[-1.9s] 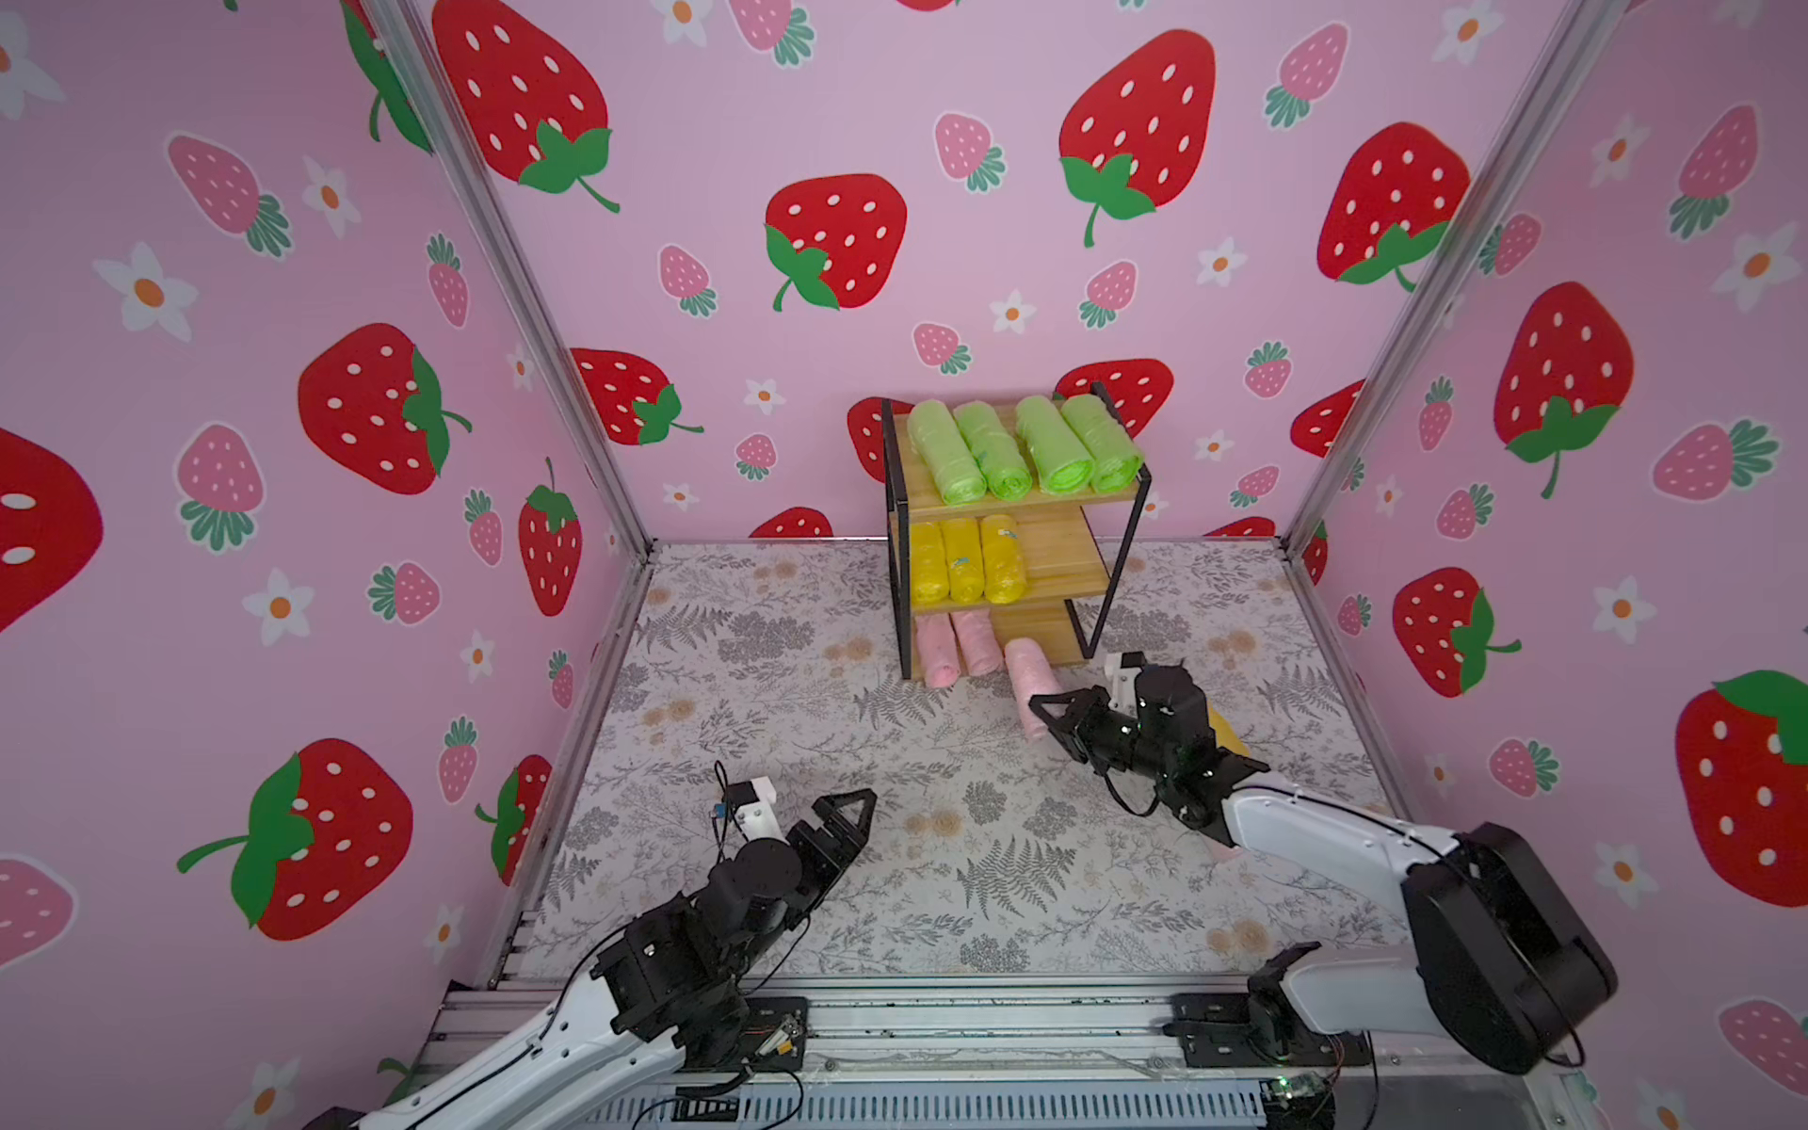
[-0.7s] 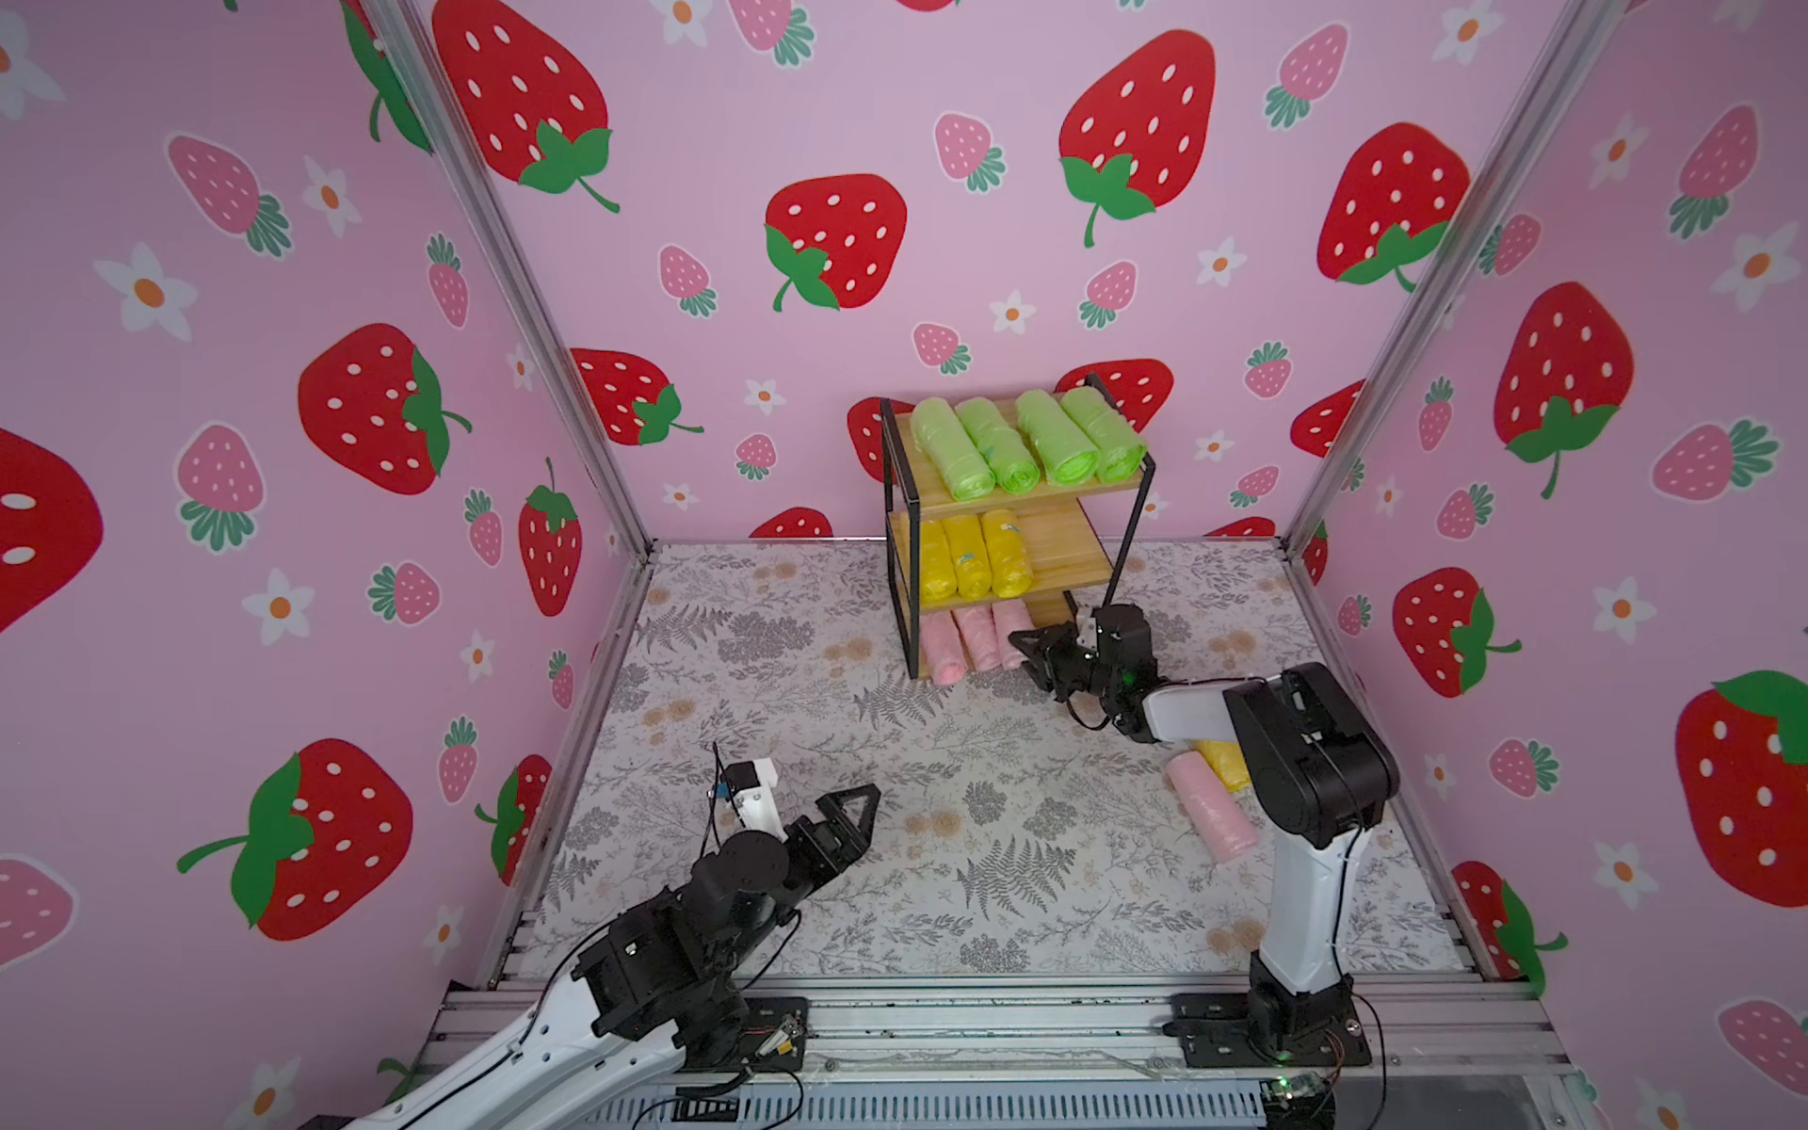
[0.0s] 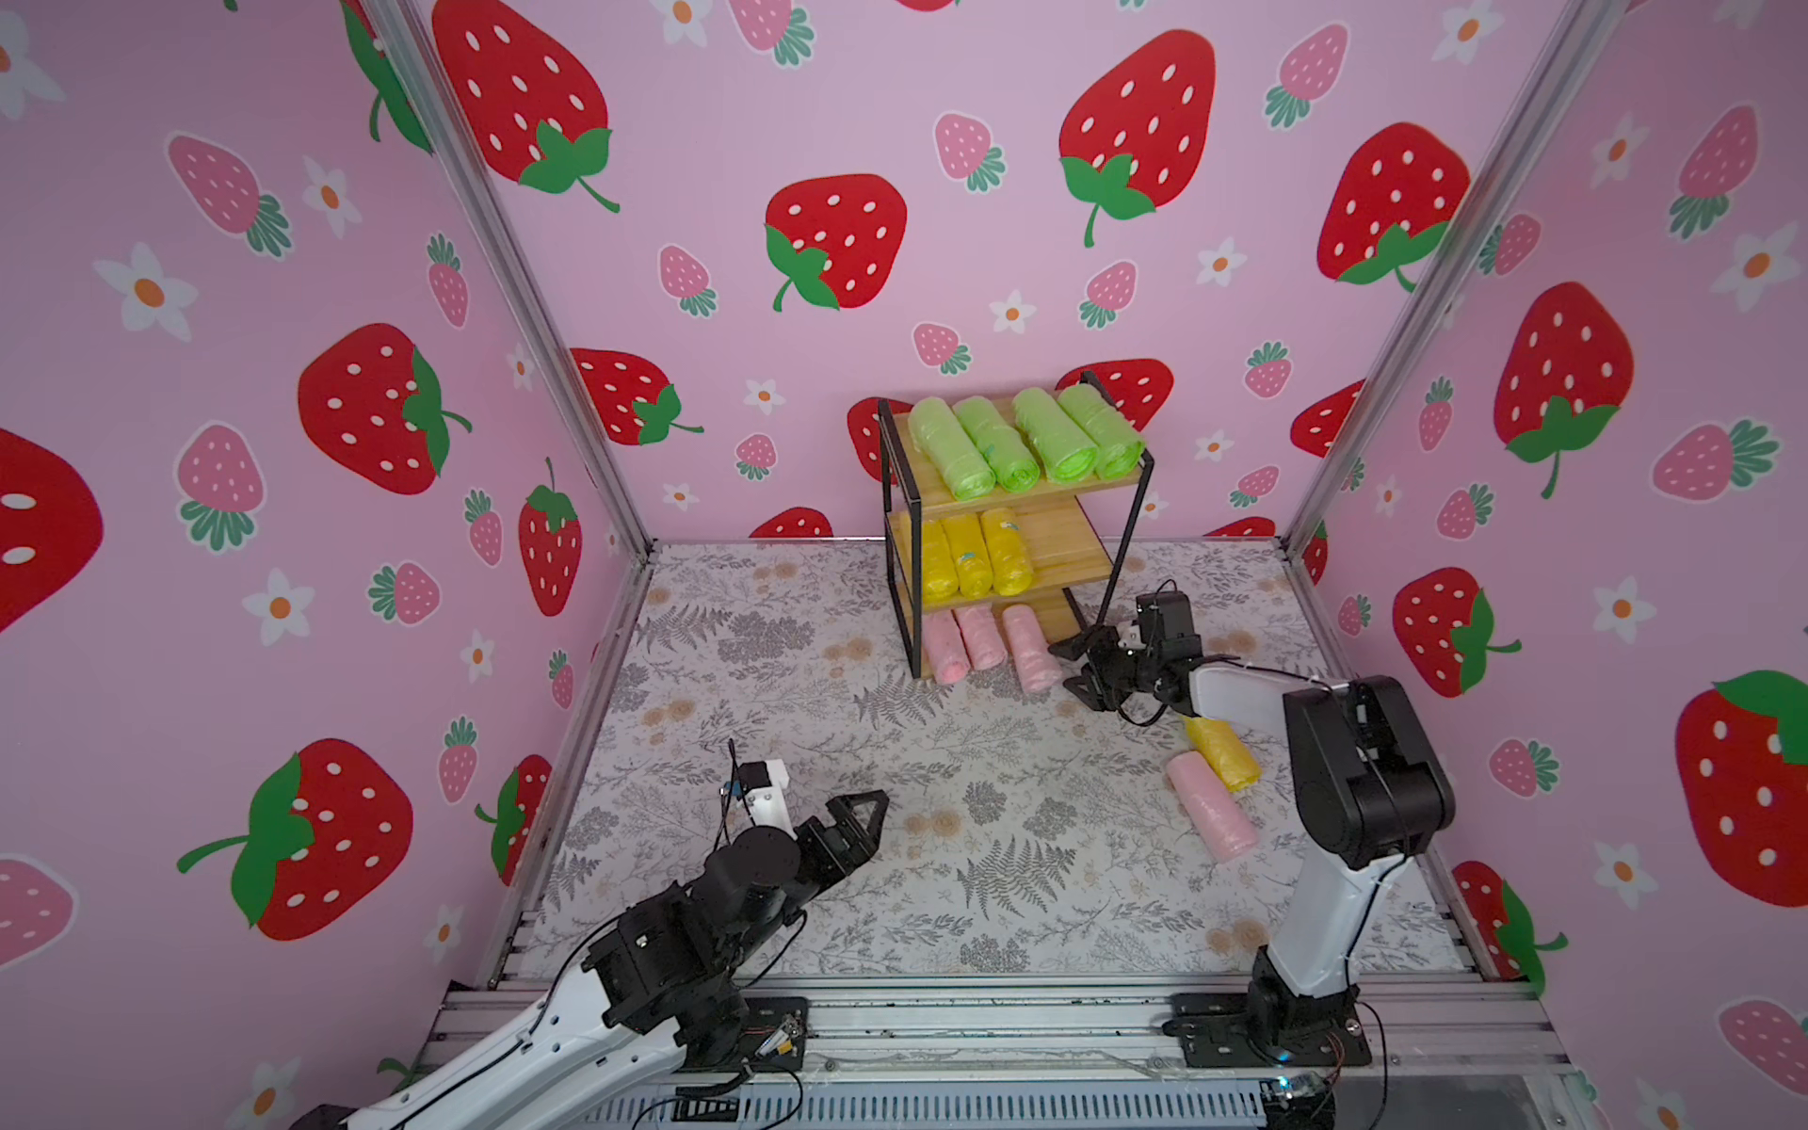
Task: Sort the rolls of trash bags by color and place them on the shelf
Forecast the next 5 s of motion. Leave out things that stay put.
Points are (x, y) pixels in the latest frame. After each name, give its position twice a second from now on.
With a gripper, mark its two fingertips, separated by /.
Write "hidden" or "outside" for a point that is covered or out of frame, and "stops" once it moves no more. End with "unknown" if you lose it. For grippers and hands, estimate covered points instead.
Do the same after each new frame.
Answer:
pink trash bag roll: (1212, 805) (1212, 805) (1212, 805) (1212, 805) (1212, 805) (1212, 805) (1212, 805) (1212, 805) (1187, 802) (1161, 793) (1161, 791)
robot's left gripper: (839, 830)/(885, 797) (845, 833)/(893, 800) (848, 830)/(895, 798) (845, 828)/(891, 796) (843, 830)/(890, 798) (849, 833)/(894, 800) (872, 844)/(920, 810) (878, 842)/(919, 807) stops
robot's right gripper: (1047, 648)/(1061, 682) (1052, 699)/(1056, 707) (1041, 685)/(1042, 688) (1033, 656)/(1034, 662) (1036, 648)/(1040, 680) (1077, 676)/(1102, 711) (1162, 793)/(1235, 830) (1166, 800)/(1243, 822) (1149, 812)/(1220, 838) (1129, 811)/(1198, 839) (1136, 819)/(1185, 838)

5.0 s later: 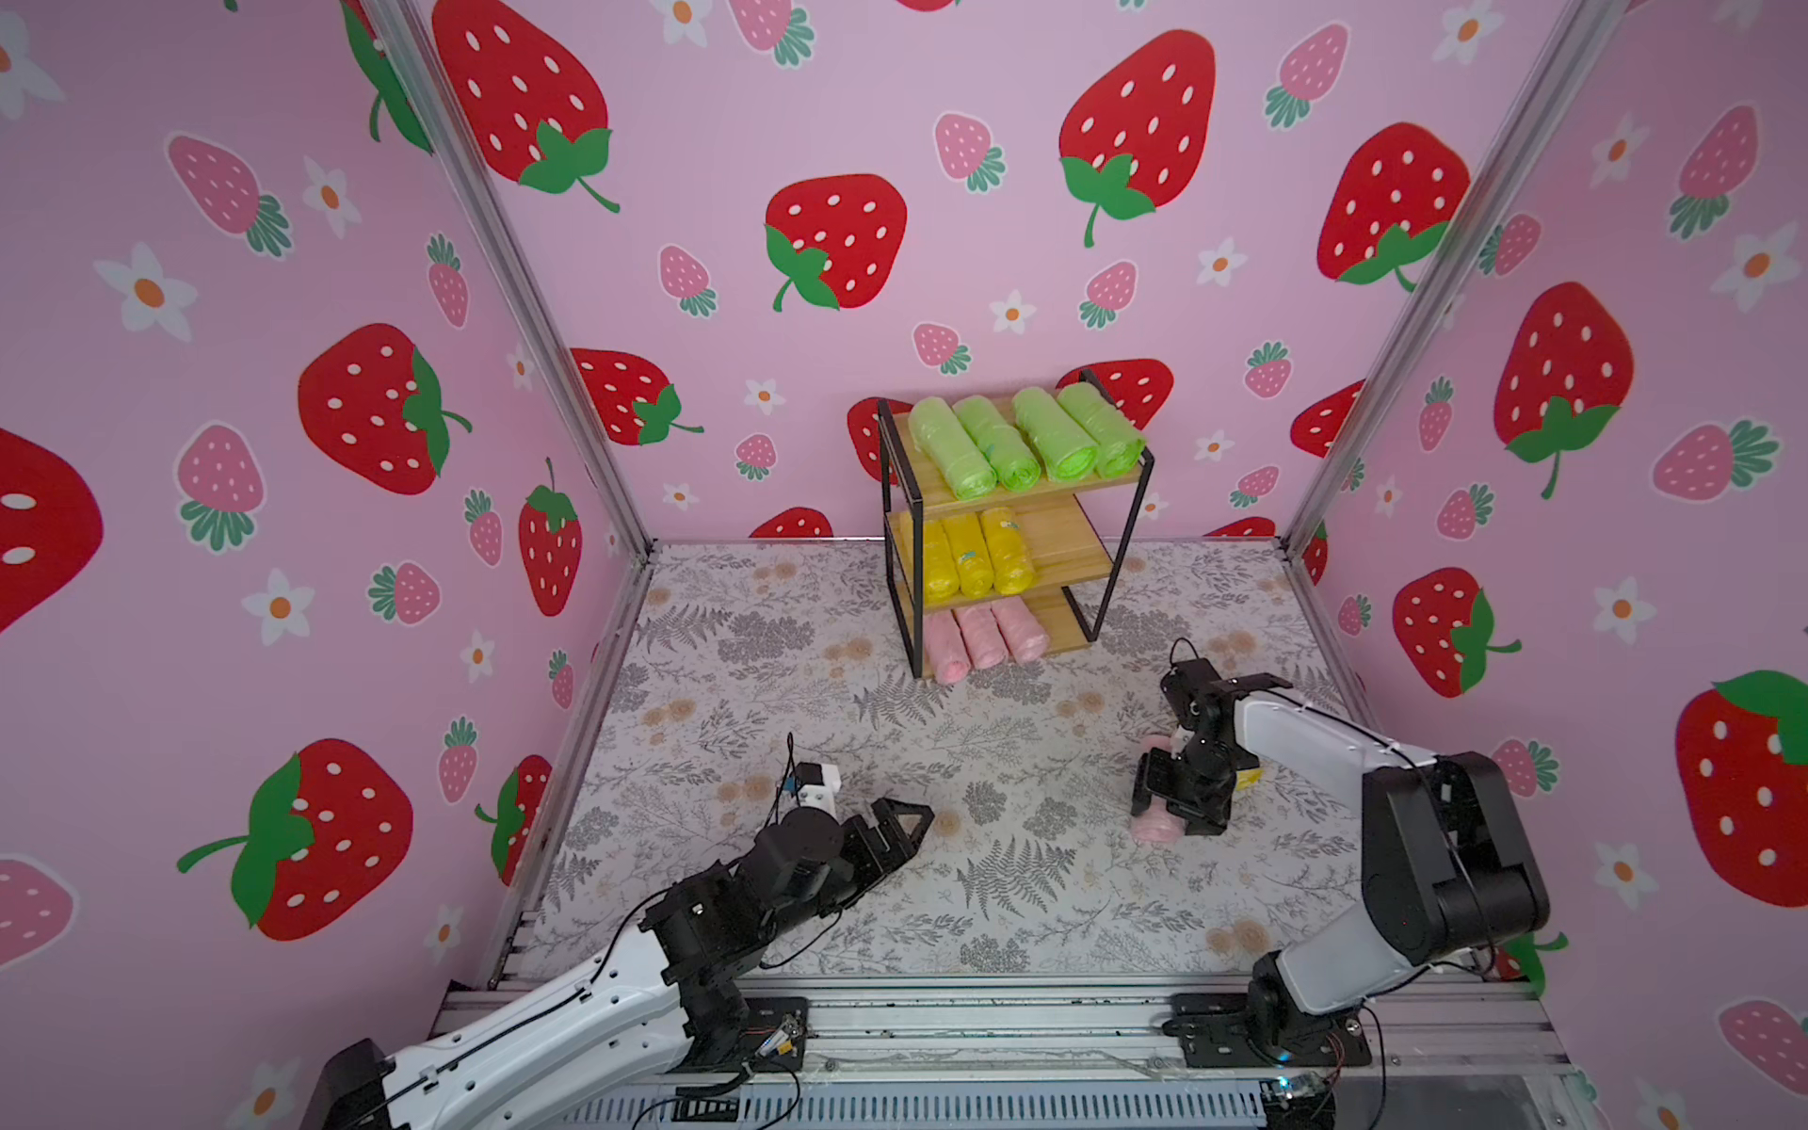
pink trash bag roll: (1161, 791) (1155, 783) (1111, 784) (1059, 791) (1026, 788) (996, 788) (974, 799) (942, 799) (919, 796) (915, 797) (957, 761)
robot's left gripper: (886, 850)/(930, 813) (887, 851)/(931, 814) (906, 834)/(954, 805) (981, 788)/(1018, 769) (989, 773)/(1013, 759) (997, 776)/(1008, 769) (987, 779)/(996, 771) (932, 786)/(939, 775) (910, 789)/(915, 776) stops
robot's right gripper: (1136, 819)/(1185, 838) (1140, 817)/(1158, 822) (1132, 805)/(1145, 810) (1054, 836)/(1064, 837) (1018, 834)/(1025, 834) (998, 837)/(1003, 837) (986, 830)/(1018, 833) (966, 845)/(1012, 849) (908, 844)/(953, 843) (912, 822)/(939, 825) (930, 821)/(938, 822)

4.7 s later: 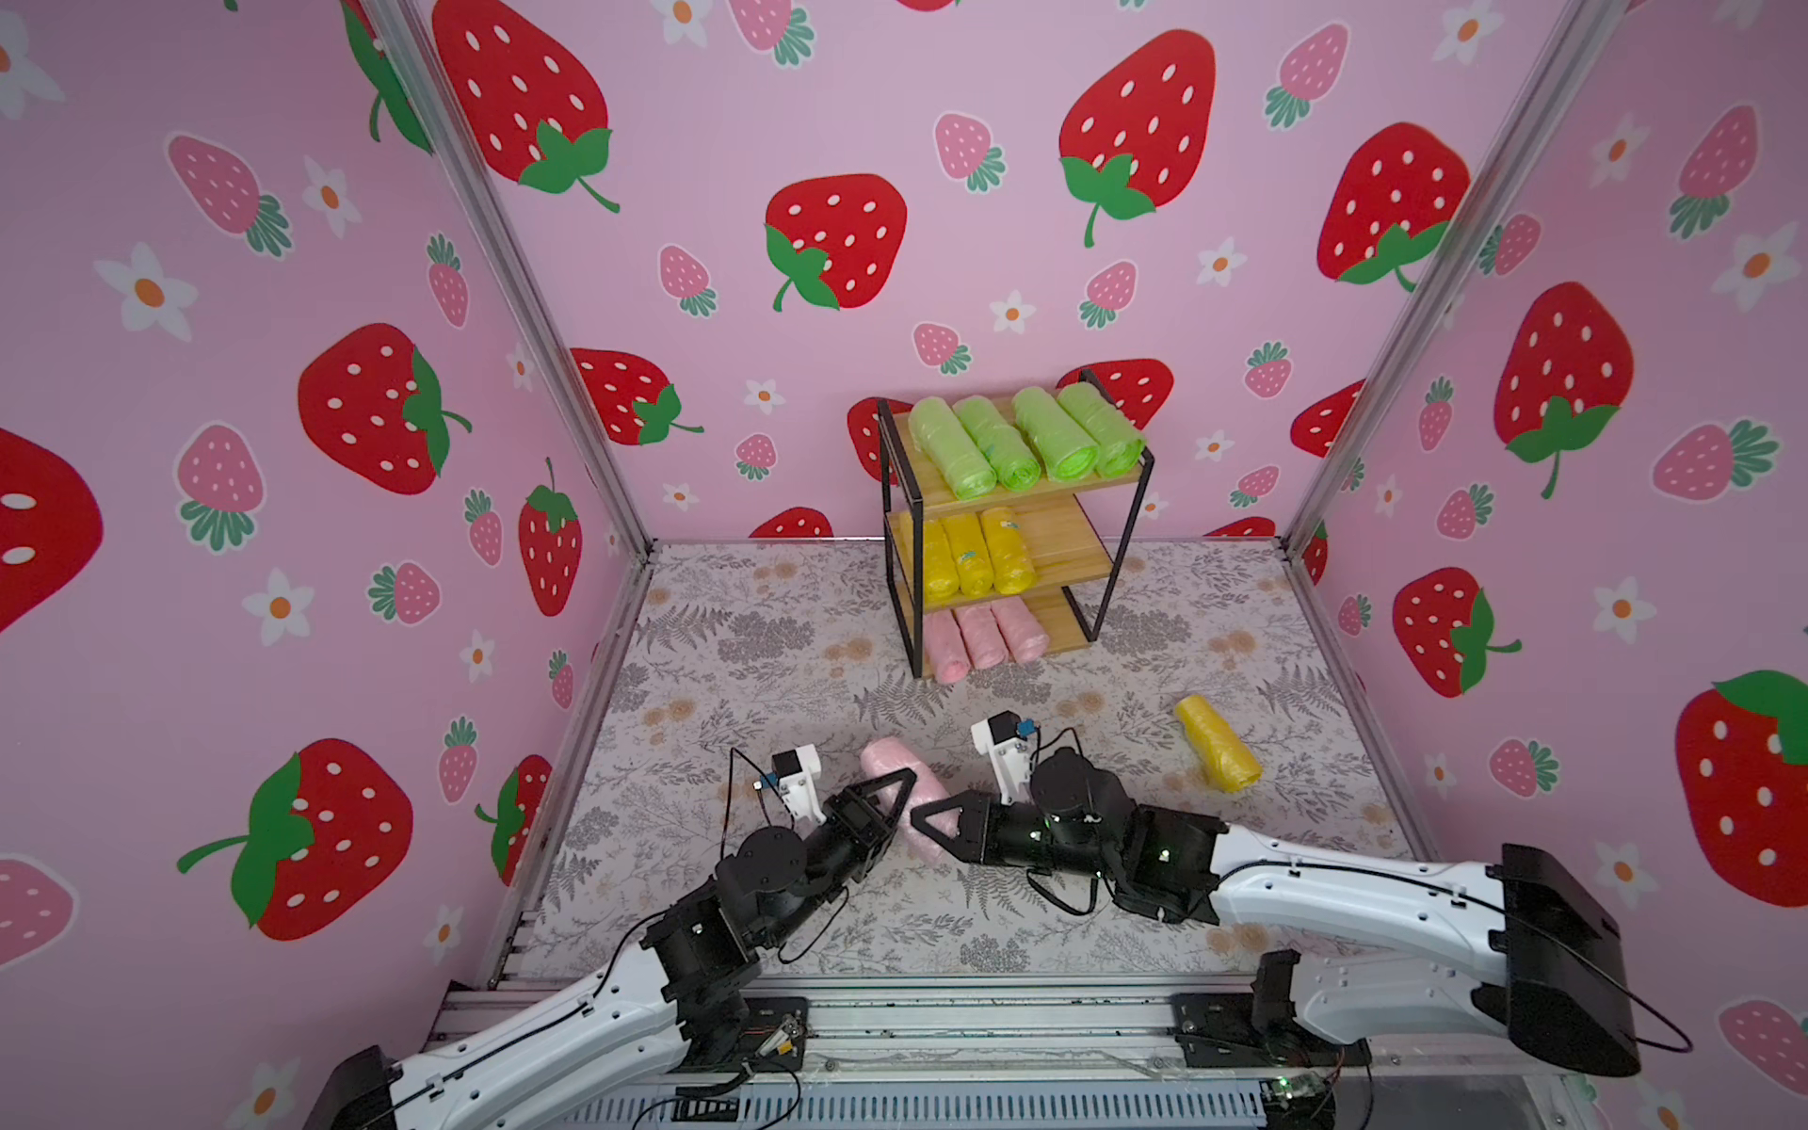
pink trash bag roll: (915, 797) (985, 738) (1054, 679) (1051, 627) stops
robot's left gripper: (908, 789)/(913, 776) (898, 807)/(920, 773) (893, 809)/(924, 778) (890, 813)/(925, 784) (892, 811)/(930, 782) (899, 814)/(939, 786) (904, 810)/(945, 782) (914, 821)/(961, 792) (908, 817)/(948, 788) (906, 828)/(950, 798) (926, 826)/(972, 796)
robot's right gripper: (915, 824)/(924, 825) (991, 783)/(1000, 788) (1068, 692)/(1073, 701) (1053, 630)/(1055, 640) (1059, 608)/(1060, 621) (1066, 621)/(1072, 658) (1086, 635)/(1111, 679) (1171, 709)/(1240, 741) (1170, 743)/(1241, 755) (1161, 782)/(1227, 798) (1157, 781)/(1224, 802)

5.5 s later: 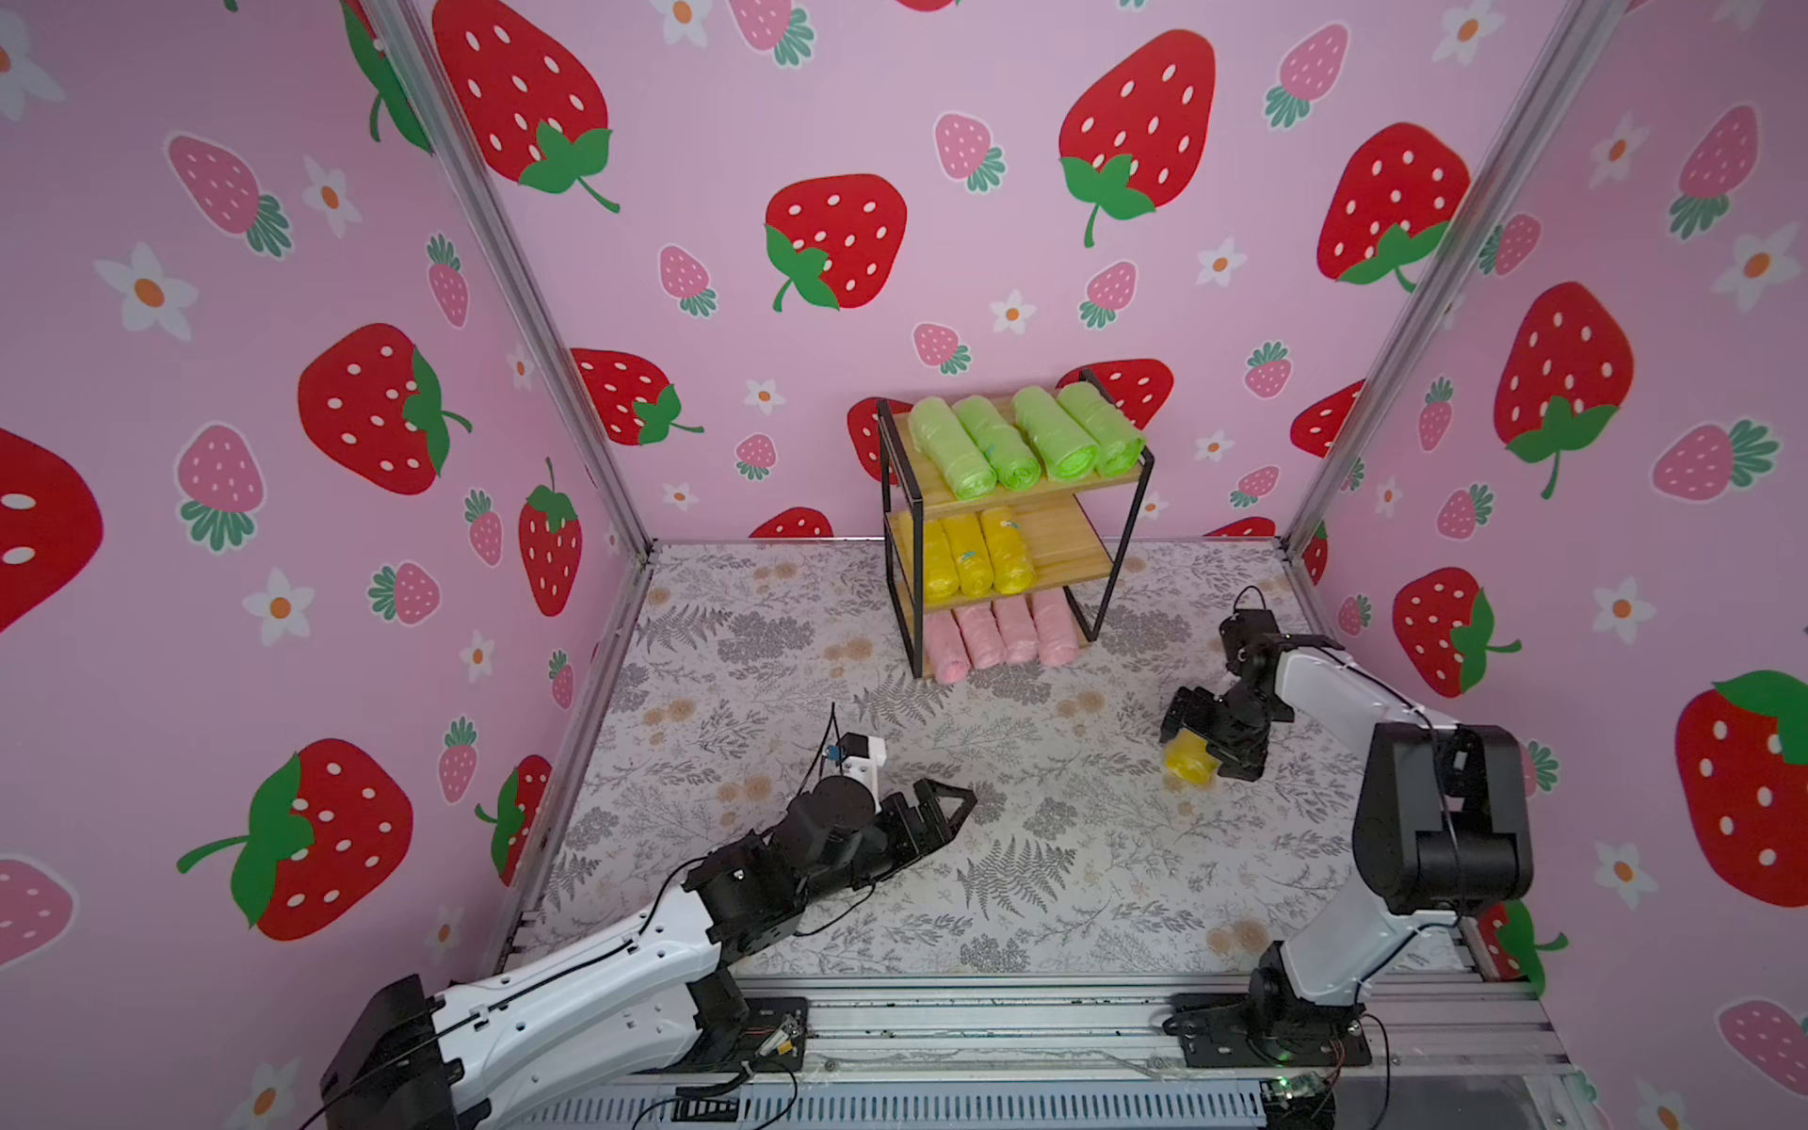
yellow trash bag roll: (1195, 740) (1192, 729) (1170, 709) (1072, 755) (1014, 783) (1004, 784) (960, 790) (943, 784) (928, 780) (955, 750) (1075, 604)
robot's left gripper: (928, 827)/(973, 798) (927, 831)/(976, 801) (971, 805)/(1018, 787) (1017, 776)/(1047, 768) (1014, 774)/(1031, 768) (1018, 773)/(1029, 768) (949, 781)/(958, 767) (932, 774)/(938, 759) (926, 771)/(930, 756) (904, 787)/(911, 750) (855, 802)/(865, 763)
robot's right gripper: (1162, 743)/(1218, 776) (1174, 758)/(1189, 768) (1147, 746)/(1159, 755) (1043, 825)/(1051, 825) (1012, 844)/(1020, 841) (1008, 848)/(1033, 839) (1018, 837)/(1057, 839) (930, 827)/(975, 833) (930, 802)/(960, 811) (960, 788)/(966, 791) (1078, 622)/(1080, 632)

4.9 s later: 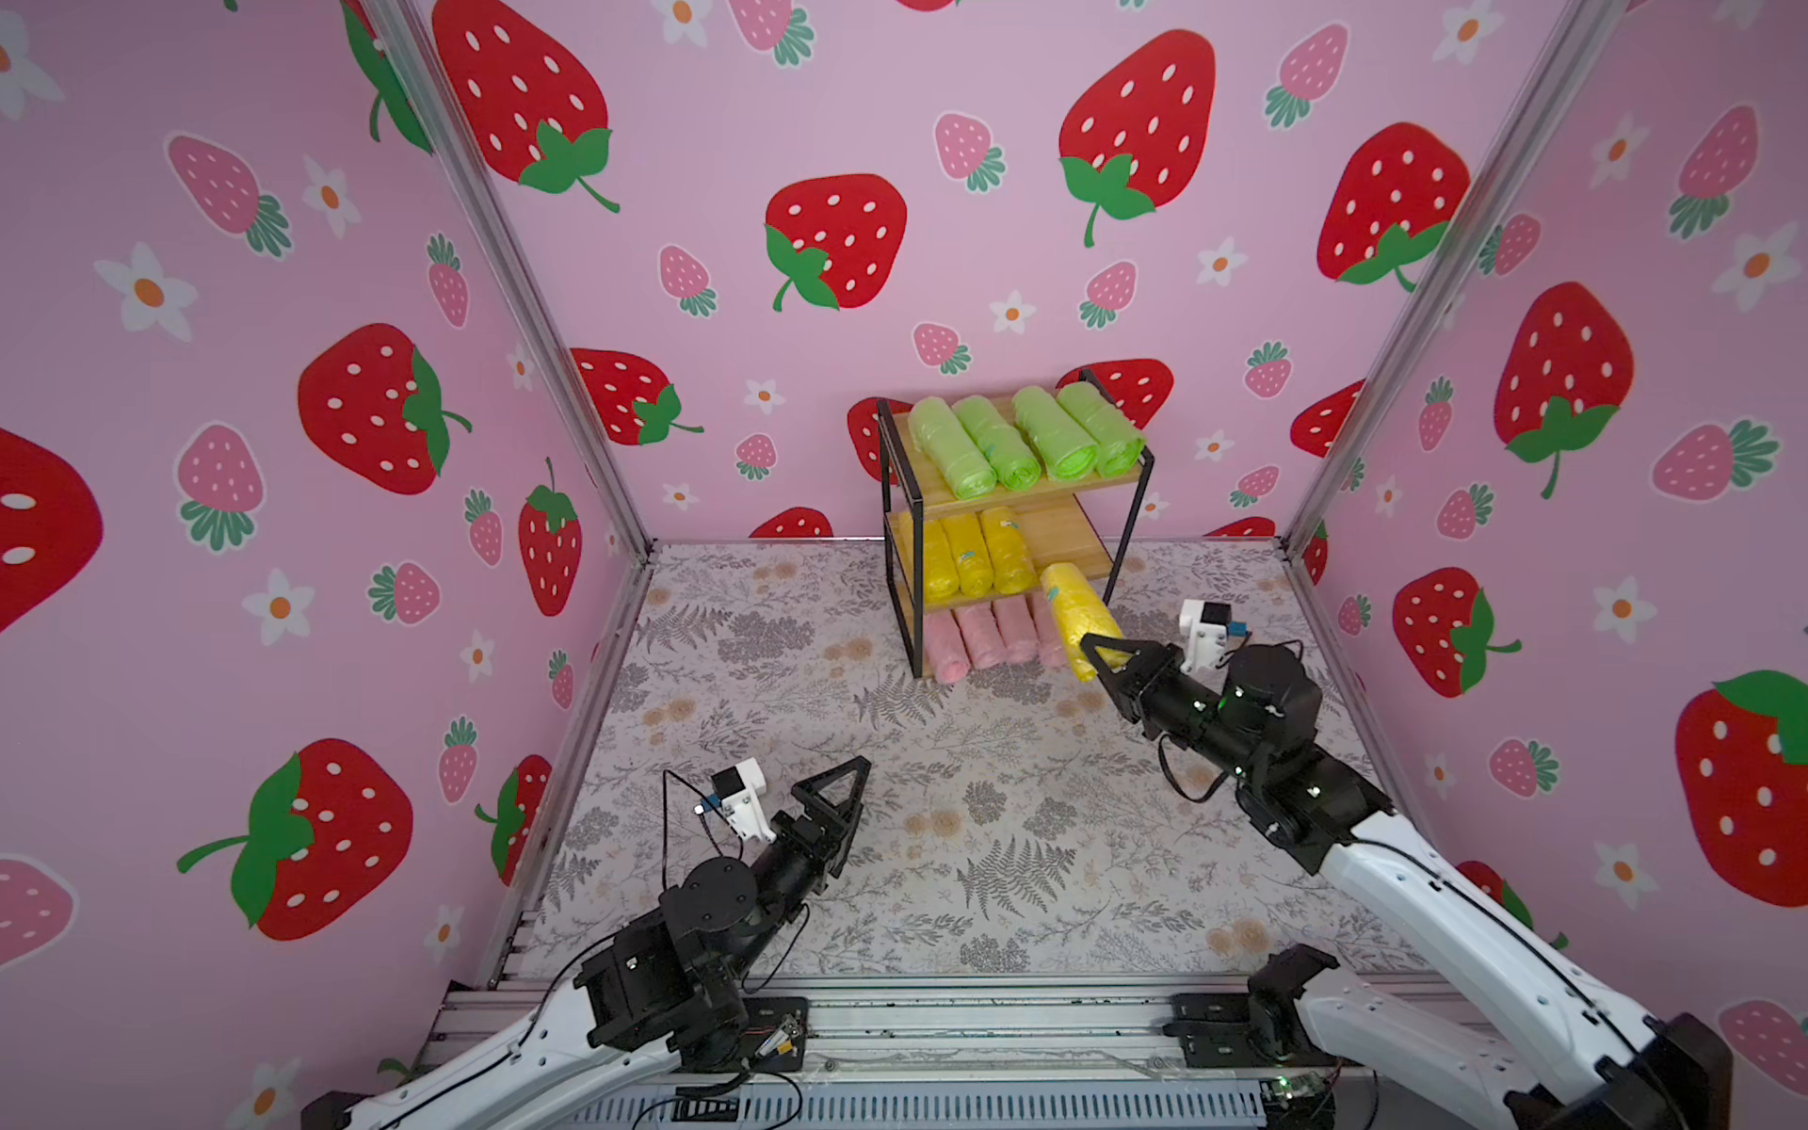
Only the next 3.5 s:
yellow trash bag roll: (1082, 619) (1048, 545) (1065, 531) (1057, 551) stops
robot's left gripper: (858, 801)/(867, 762) (849, 810)/(873, 774) (861, 800)/(901, 773) (877, 784)/(935, 761) (809, 750)/(883, 741) (634, 768)/(702, 717) (669, 757)/(738, 727) (722, 708)/(788, 702)
robot's right gripper: (1082, 644)/(1085, 654) (1051, 559)/(1051, 571) (1063, 535)/(1063, 554) (1081, 546)/(1092, 588) (1151, 640)/(1192, 664) (1203, 702)/(1278, 716) (1204, 705)/(1271, 721) (1189, 678)/(1253, 686)

